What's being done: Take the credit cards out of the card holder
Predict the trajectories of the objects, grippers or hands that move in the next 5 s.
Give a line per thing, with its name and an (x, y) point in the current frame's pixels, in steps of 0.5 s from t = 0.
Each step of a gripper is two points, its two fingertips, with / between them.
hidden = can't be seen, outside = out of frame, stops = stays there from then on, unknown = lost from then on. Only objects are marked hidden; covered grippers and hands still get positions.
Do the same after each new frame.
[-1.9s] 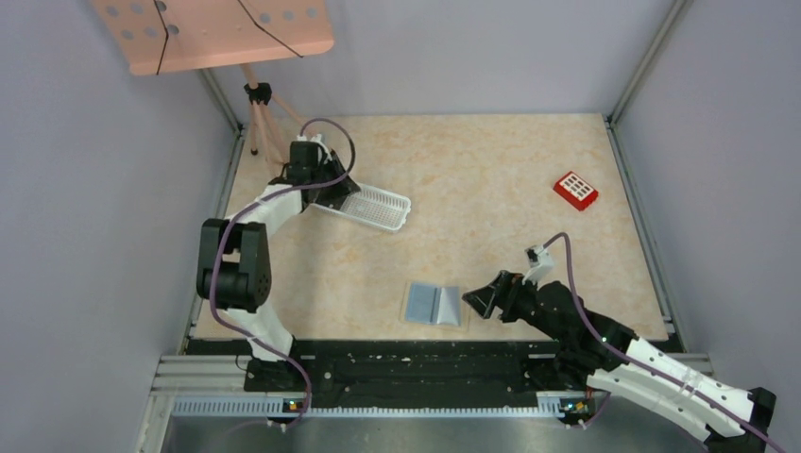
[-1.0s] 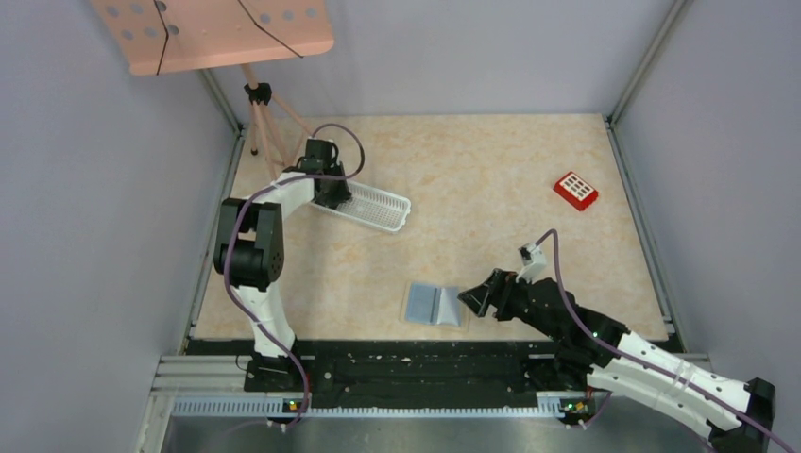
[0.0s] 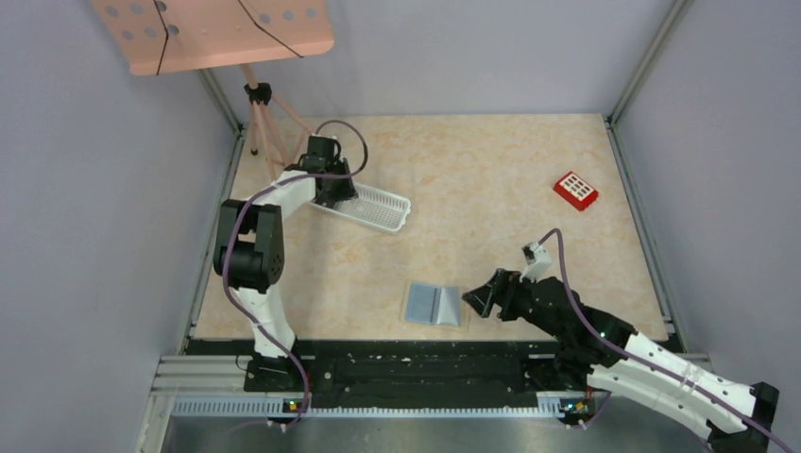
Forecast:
robot's left gripper: (351, 197)/(357, 196) (358, 206)/(372, 204) (358, 269)/(369, 267) (344, 271)/(370, 264) (342, 270)/(366, 264) (352, 281)/(373, 275) (355, 281)/(373, 276) (364, 288)/(378, 283) (381, 291)/(390, 288) (402, 298)/(408, 296) (425, 299)/(429, 298)
robot's right gripper: (464, 295)/(487, 294) (452, 305)/(470, 307) (418, 307)/(439, 308) (408, 303)/(435, 305) (410, 305)/(431, 304) (407, 305)/(432, 303) (412, 304)/(430, 302) (415, 303)/(430, 302) (419, 309)/(430, 308) (420, 311)/(429, 309) (425, 308)/(440, 305)

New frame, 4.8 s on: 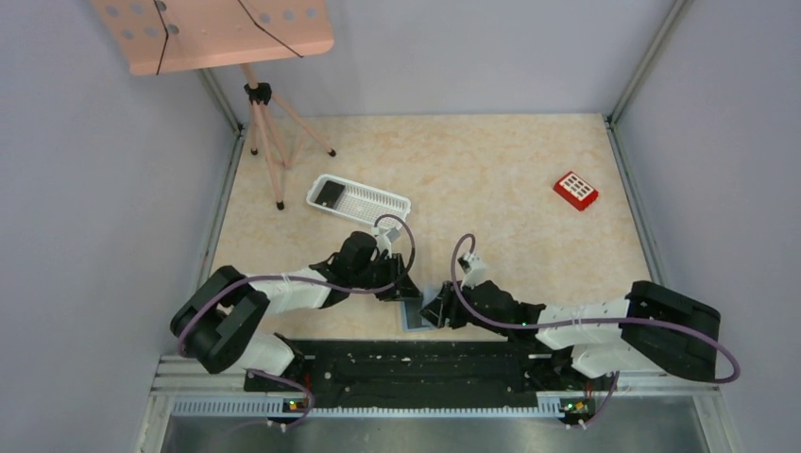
blue card holder: (432, 308) (457, 304) (459, 308) (459, 308) (459, 308) (460, 308) (459, 308) (451, 309) (449, 309) (452, 309) (468, 309)
black credit card: (414, 312) (442, 308) (444, 309) (444, 308) (444, 308) (445, 307) (444, 307) (434, 310) (433, 312) (437, 313) (452, 311)
robot's left gripper: (418, 297)/(422, 296) (443, 294)/(446, 293) (456, 293)/(459, 292) (464, 288)/(469, 286) (449, 265)/(458, 265) (404, 258)/(415, 257) (392, 277)/(402, 276) (393, 280)/(402, 280) (411, 296)/(418, 296) (438, 303)/(443, 303) (461, 300)/(465, 299)
robot's right gripper: (419, 310)/(432, 307) (436, 298)/(449, 296) (448, 305)/(469, 304) (451, 299)/(465, 298) (428, 295)/(444, 293) (436, 303)/(460, 302) (437, 302)/(458, 301) (438, 303)/(449, 303) (443, 299)/(451, 301) (442, 298)/(451, 300) (454, 291)/(469, 293)

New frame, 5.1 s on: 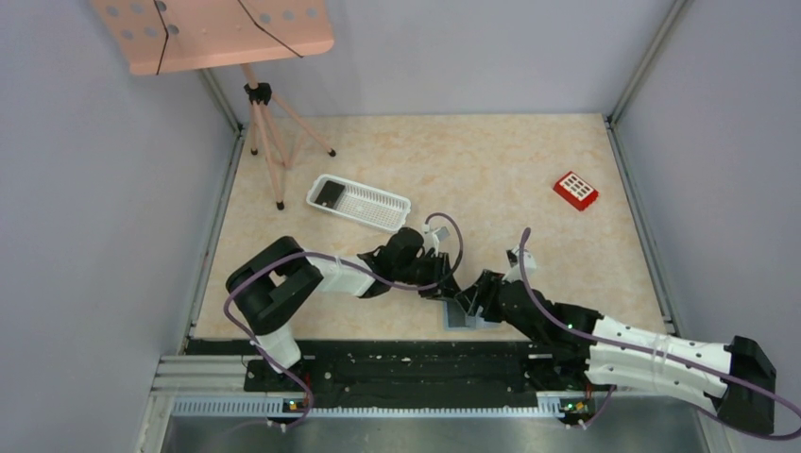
robot's left gripper: (461, 299)/(466, 299) (468, 298)/(472, 297) (463, 295)/(468, 295) (446, 300)/(452, 300) (443, 304)/(448, 304) (443, 305)/(445, 305) (440, 306)/(440, 306) (435, 307)/(435, 307) stops
robot's right gripper: (457, 295)/(476, 297) (463, 295)/(481, 297) (462, 288)/(473, 288) (465, 303)/(475, 304) (464, 305)/(471, 306) (462, 304)/(469, 305) (460, 308)/(463, 308) (457, 307)/(457, 307) (462, 304)/(462, 304) (461, 304)/(461, 304) (472, 296)/(472, 296)

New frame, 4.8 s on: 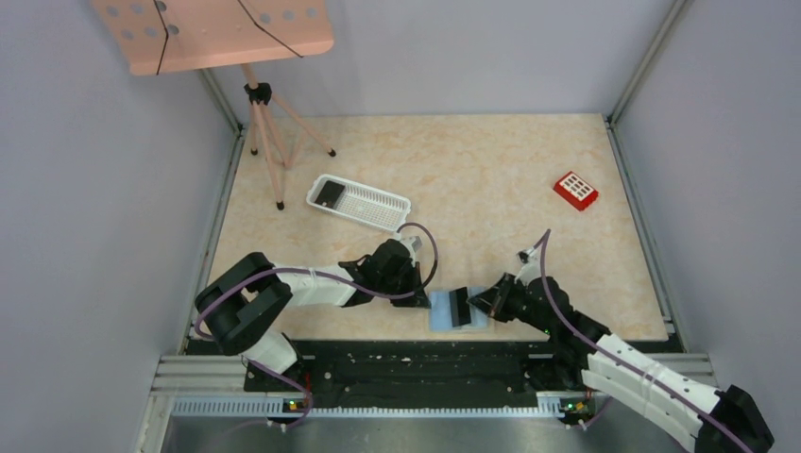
black credit card: (459, 307) (463, 296) (467, 286) (468, 278) (468, 271) (466, 270) (457, 261) (447, 268) (442, 279) (442, 293) (445, 301)
robot's left gripper: (429, 304)/(429, 304) (427, 294)/(436, 294) (431, 272)/(444, 282) (444, 280)/(456, 297) (447, 283)/(457, 298) (449, 287)/(449, 287) (439, 274)/(439, 274) (424, 270)/(424, 270) (428, 300)/(428, 300) (426, 314)/(426, 314) (424, 309)/(425, 311)
robot's right gripper: (468, 299)/(468, 299) (474, 290)/(474, 290) (478, 277)/(478, 277) (477, 271)/(477, 271) (476, 271)/(476, 271) (476, 269)/(477, 270) (481, 265)/(488, 269) (472, 273)/(483, 271) (447, 286)/(453, 275) (444, 296)/(448, 283) (440, 294)/(440, 294)

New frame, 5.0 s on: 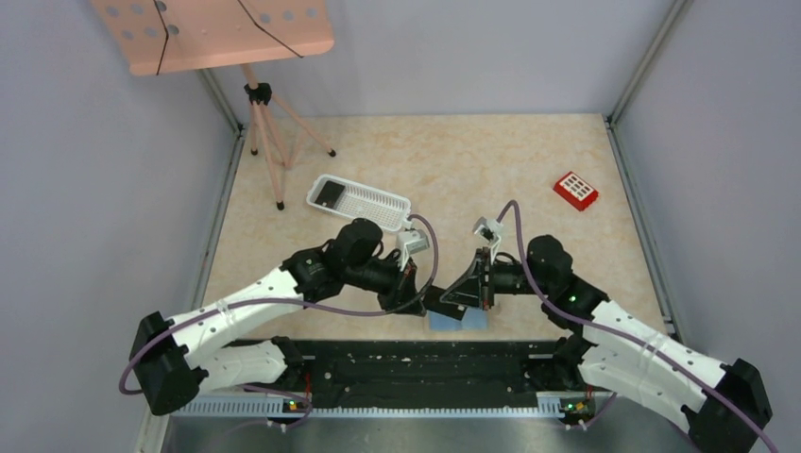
black credit card: (444, 303) (460, 269) (475, 241) (483, 239) (489, 237) (479, 248) (465, 264) (454, 281) (446, 292) (447, 283) (450, 274)
robot's left gripper: (425, 311)/(426, 312) (414, 270)/(425, 278) (443, 252)/(452, 255) (466, 252)/(470, 252) (473, 246)/(477, 247) (482, 253)/(482, 253) (459, 271)/(459, 271) (433, 301)/(433, 301) (430, 304)/(430, 304) (426, 293)/(429, 297) (424, 281)/(428, 285)
robot's right gripper: (440, 295)/(440, 295) (457, 254)/(457, 254) (480, 233)/(480, 233) (490, 230)/(490, 230) (492, 232)/(492, 232) (491, 235)/(491, 235) (479, 256)/(487, 255) (458, 279)/(465, 272) (455, 284)/(456, 283) (461, 276)/(461, 276) (466, 268)/(466, 268)

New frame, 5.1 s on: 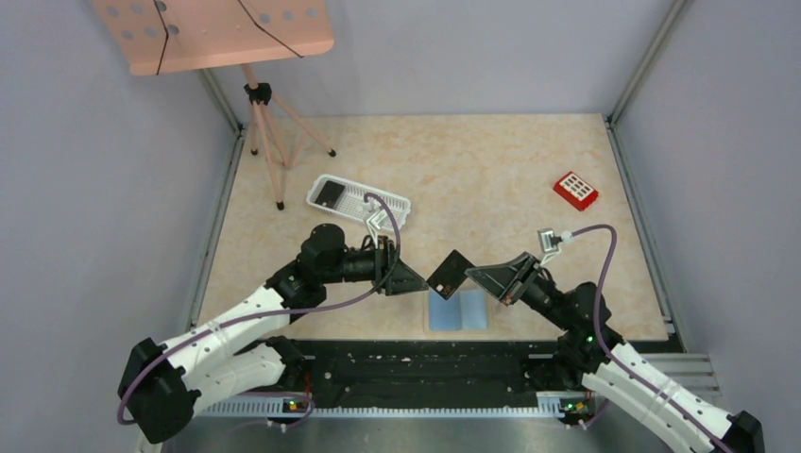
black credit card: (451, 274) (449, 273) (435, 260) (376, 218) (330, 195) stops
robot's left gripper: (424, 280)/(428, 283) (428, 277)/(428, 277) (417, 263)/(417, 263) (357, 221)/(357, 221) (316, 194)/(316, 194) (314, 193)/(314, 193) (316, 192)/(316, 192) (314, 189)/(314, 189) stops
robot's right gripper: (466, 268)/(466, 268) (465, 268)/(465, 268) (468, 267)/(469, 266) (469, 271)/(475, 272) (469, 273)/(477, 273) (470, 272)/(479, 270) stops

